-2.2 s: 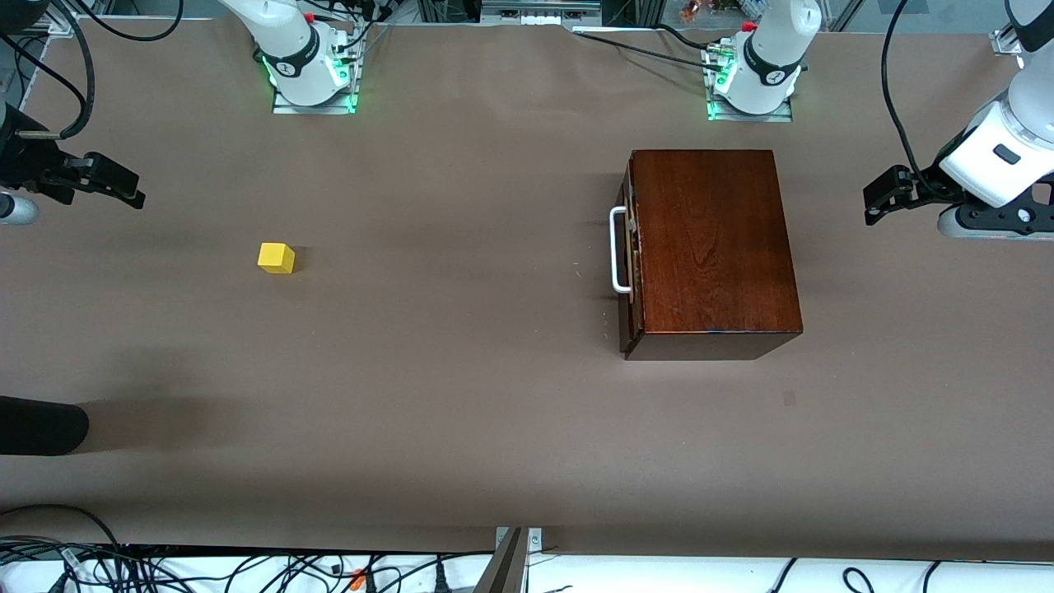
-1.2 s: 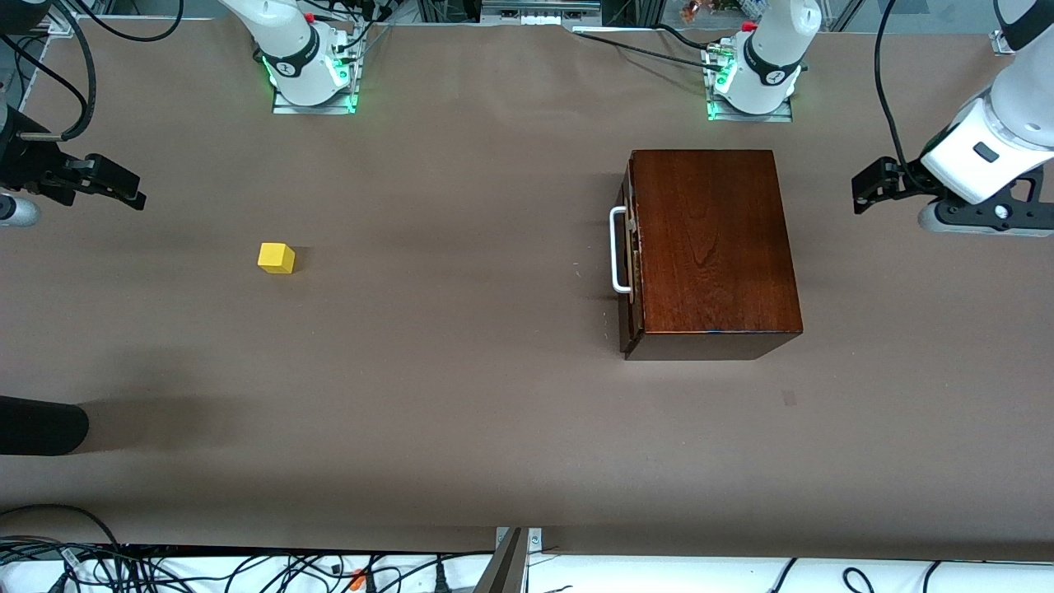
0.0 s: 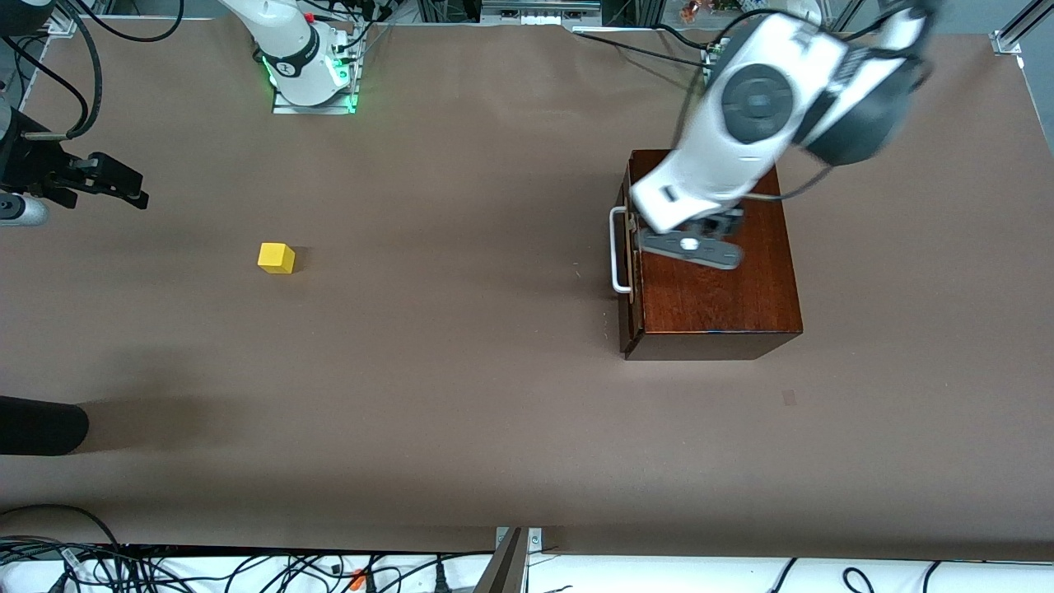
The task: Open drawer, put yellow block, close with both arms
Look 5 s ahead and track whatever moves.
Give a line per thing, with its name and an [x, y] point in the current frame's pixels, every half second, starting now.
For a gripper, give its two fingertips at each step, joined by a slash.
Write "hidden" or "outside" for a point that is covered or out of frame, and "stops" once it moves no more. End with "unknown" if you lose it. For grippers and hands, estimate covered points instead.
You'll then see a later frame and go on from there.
wooden drawer with white handle: [631, 250] [631, 250] [631, 250] [631, 250] [630, 250] [627, 250] [625, 250] [621, 250] [614, 250] stops
robot's left gripper: [647, 219]/[702, 232] [578, 222]/[627, 230] [578, 230]/[625, 233] [573, 235]/[619, 238] [572, 239]/[617, 241] [570, 242]/[615, 244] [565, 243]/[609, 244] [548, 243]/[593, 244] [535, 243]/[579, 244] [528, 242]/[573, 243] [525, 241]/[570, 243]

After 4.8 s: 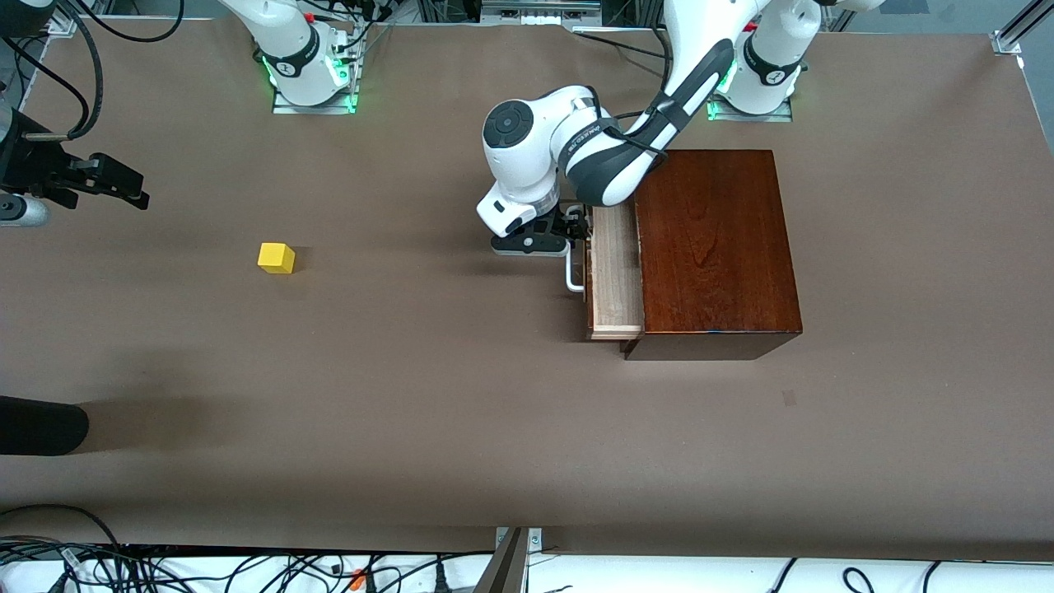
yellow block: [277, 257] [277, 257] [277, 257] [277, 257] [277, 257] [277, 257] [270, 262] [227, 232] [246, 181] [380, 172] [514, 164]
robot's left gripper: [526, 242]/[571, 243] [523, 238]/[568, 239] [523, 226]/[570, 226] [574, 226]/[630, 221] [683, 243]/[746, 241] [812, 236]/[878, 239] [862, 204]/[929, 204] [867, 202]/[935, 201] [868, 202]/[935, 201] stops
robot's right gripper: [78, 202]/[143, 203] [91, 199]/[156, 198] [113, 188]/[176, 189] [193, 210]/[243, 210] [232, 239]/[276, 240] [247, 250]/[287, 253] [251, 262]/[276, 263] [201, 234]/[230, 235] [222, 175]/[252, 188] [386, 134]/[406, 160] [530, 132]/[539, 161]

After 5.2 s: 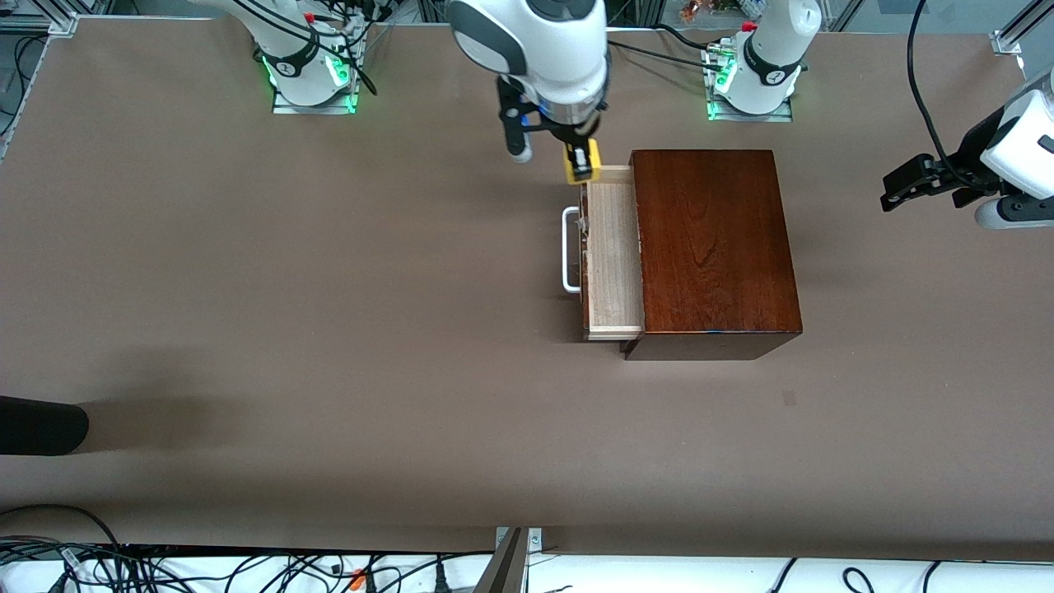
yellow block: [581, 160] [603, 190] [607, 207] [608, 211] [608, 211] [608, 211] [608, 211] [608, 211] [608, 211] [610, 212] hidden
robot's left gripper: [886, 204]/[952, 201] [886, 206]/[953, 202] [884, 206]/[950, 203] [883, 207]/[949, 204] [875, 206]/[941, 204] [796, 191]/[859, 197] [683, 174]/[730, 208] [580, 182]/[600, 231] [537, 190]/[536, 236] [553, 214]/[548, 257] [570, 219]/[563, 263]
robot's right gripper: [576, 147]/[581, 175] [601, 176]/[603, 203] [602, 195]/[604, 220] [601, 188]/[604, 230] [550, 175]/[558, 226] [394, 191]/[430, 238] [213, 208]/[272, 236] [108, 208]/[171, 220] [78, 210]/[141, 216] stops

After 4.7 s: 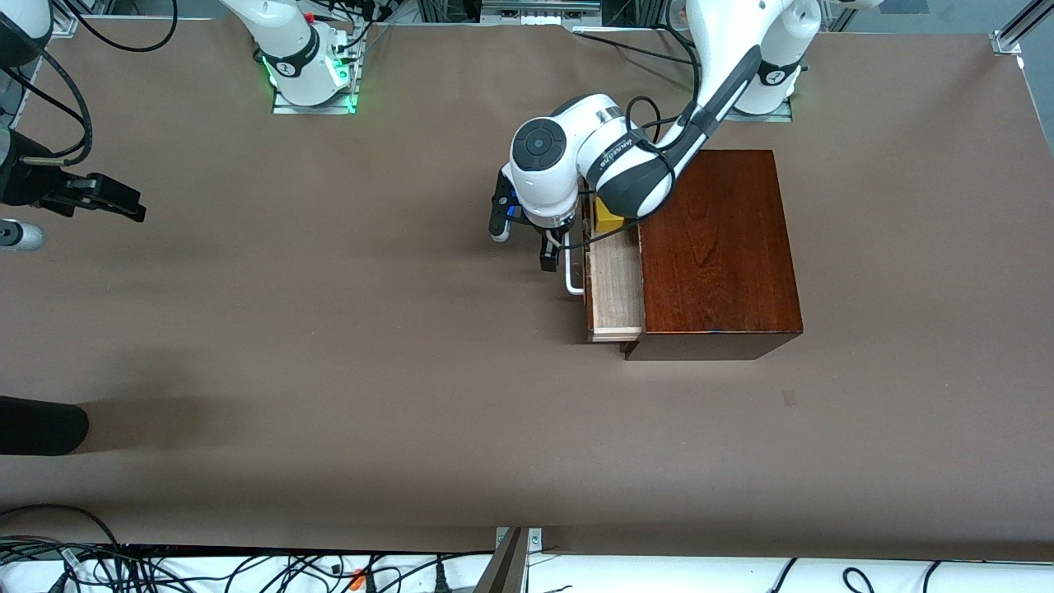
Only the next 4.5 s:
wooden drawer with white handle: [609, 252] [618, 251] [627, 251] stops
robot's left gripper: [561, 220]/[554, 263] [591, 224]/[585, 268] [608, 232]/[602, 277] [586, 221]/[591, 269] [631, 201]/[667, 242] [737, 229]/[794, 260] [860, 238]/[930, 249] [872, 223]/[941, 224] stops

